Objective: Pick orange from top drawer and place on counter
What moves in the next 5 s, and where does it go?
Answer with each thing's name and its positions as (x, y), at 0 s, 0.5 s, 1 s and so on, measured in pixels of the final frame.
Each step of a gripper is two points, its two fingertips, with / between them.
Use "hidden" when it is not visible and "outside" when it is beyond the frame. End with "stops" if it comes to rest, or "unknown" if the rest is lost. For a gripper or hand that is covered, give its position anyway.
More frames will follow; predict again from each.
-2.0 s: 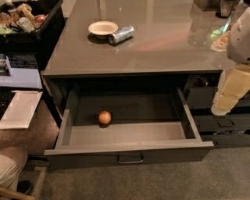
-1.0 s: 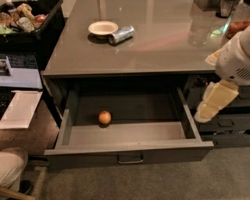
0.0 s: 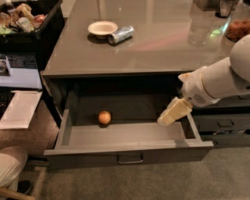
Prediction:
robot gripper: (161, 123)/(180, 77) (162, 123)/(181, 78) (154, 124)/(174, 82) (138, 117)/(157, 79) (127, 115)/(143, 79) (118, 121)/(130, 85) (109, 127)/(117, 90) (103, 128)/(111, 91) (102, 128)/(110, 94) (101, 129)/(108, 99) (100, 126)/(105, 107)

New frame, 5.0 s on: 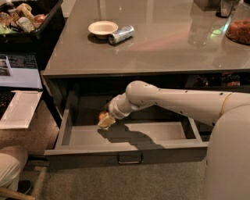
orange: (105, 118) (107, 116) (117, 109) (130, 101) (138, 84) (131, 66) (122, 54) (117, 55) (112, 57) (108, 57) (109, 56)
robot gripper: (100, 126)/(105, 107) (103, 123)/(105, 109) (113, 116)/(114, 103) (126, 108)/(128, 93) (133, 92)/(137, 75) (125, 75)/(130, 57) (116, 62)/(121, 47) (111, 63)/(116, 48) (106, 63)/(111, 50) (102, 63)/(107, 51) (102, 62)/(108, 50)

